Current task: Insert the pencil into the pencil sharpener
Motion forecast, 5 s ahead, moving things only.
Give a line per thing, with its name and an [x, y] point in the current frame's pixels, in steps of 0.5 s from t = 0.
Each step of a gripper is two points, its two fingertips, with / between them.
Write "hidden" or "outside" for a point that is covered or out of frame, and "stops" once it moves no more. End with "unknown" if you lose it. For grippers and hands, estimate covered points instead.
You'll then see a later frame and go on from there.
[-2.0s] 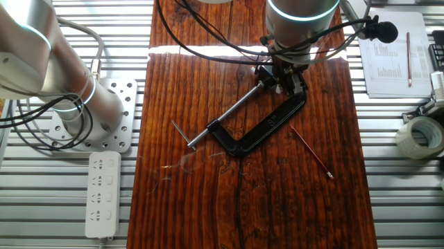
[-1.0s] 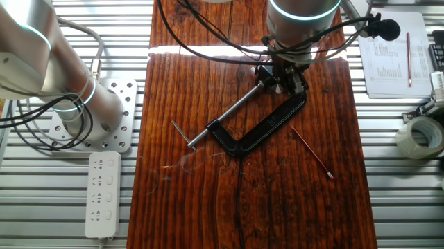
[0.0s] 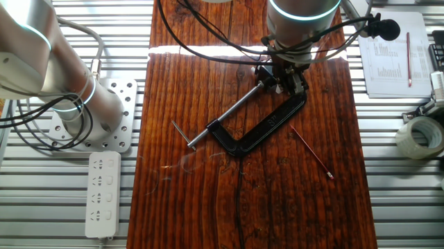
gripper: [283, 87]/[283, 87] [283, 87]/[283, 87] [283, 87]/[283, 87] [283, 87]/[283, 87] [282, 88]/[282, 88] [282, 100]/[282, 100] [286, 111]/[286, 111] [289, 114]/[289, 114] [290, 114]/[290, 114] [291, 115]/[291, 115] [291, 119]/[291, 119]

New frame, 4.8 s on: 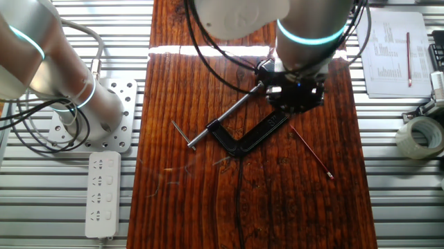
gripper: [290, 117]/[290, 117] [295, 122]/[295, 122] [297, 125]/[297, 125] [296, 127]/[296, 127] [299, 129]/[299, 129] [300, 131]/[300, 131] [300, 132]/[300, 132] [299, 133]/[299, 133] [299, 132]/[299, 132] [299, 133]/[299, 133] [301, 136]/[305, 134]

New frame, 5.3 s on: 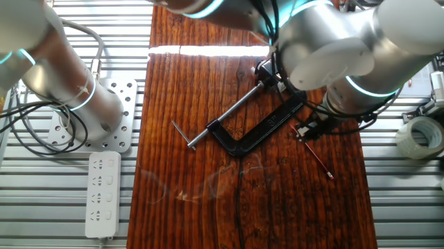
gripper: [305, 142]/[311, 139] [308, 144]/[314, 141] [308, 147]/[314, 144] [308, 149]/[313, 146] [307, 150]/[312, 147] [306, 151]/[312, 147] [305, 152]/[311, 149] [305, 154]/[310, 150] [307, 155]/[312, 151] [310, 156]/[315, 153] [309, 158]/[315, 155]

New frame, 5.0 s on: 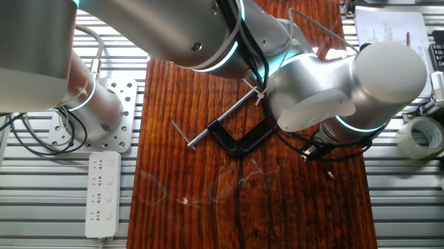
red pencil: [312, 152] [312, 152] [312, 152] [311, 154] [314, 152] [318, 146] [320, 138] [321, 129] [322, 121] [320, 116] [317, 111]
gripper: [309, 158]/[315, 154] [311, 158]/[317, 154] [311, 159]/[316, 155] [312, 159]/[315, 157] [314, 157]/[316, 156] [323, 151]/[324, 150] [324, 141]/[325, 140] [325, 132]/[327, 131] [325, 127]/[326, 126] [323, 122]/[324, 121] [320, 118]/[321, 117]

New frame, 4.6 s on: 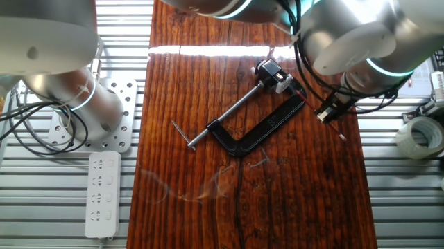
red pencil: [320, 115] [316, 111] [316, 110] [316, 109] [316, 109] [316, 109] [314, 109] [311, 109] [309, 109] [308, 107] [307, 106]
gripper: [323, 122]/[324, 121] [320, 118]/[321, 117] [318, 116]/[320, 115] [318, 116]/[320, 115] [318, 117]/[320, 115] [318, 117]/[320, 115] [317, 115]/[318, 114] [315, 116]/[316, 115] [313, 116]/[314, 114] [310, 114]/[312, 113] [310, 114]/[311, 113]

